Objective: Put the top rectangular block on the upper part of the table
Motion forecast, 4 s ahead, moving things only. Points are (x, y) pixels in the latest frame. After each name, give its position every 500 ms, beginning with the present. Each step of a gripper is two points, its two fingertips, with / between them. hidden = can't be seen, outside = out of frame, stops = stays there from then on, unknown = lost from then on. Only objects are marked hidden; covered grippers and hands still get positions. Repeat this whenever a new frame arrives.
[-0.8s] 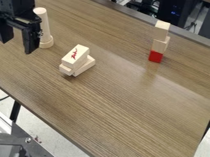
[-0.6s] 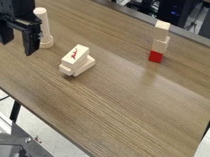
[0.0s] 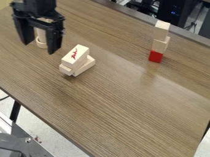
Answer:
rectangular wooden block with red logo: (75, 56) (75, 56) (75, 57) (75, 57) (75, 57) (73, 49) (77, 40) (89, 37) (101, 37)
black robot gripper: (27, 44)/(51, 53) (44, 48)/(67, 58) (51, 51)/(71, 61) (57, 55)/(75, 64) (64, 59)/(79, 67) (64, 51)/(78, 58) (68, 42)/(83, 49) (80, 39)/(94, 45) (92, 39)/(105, 46)

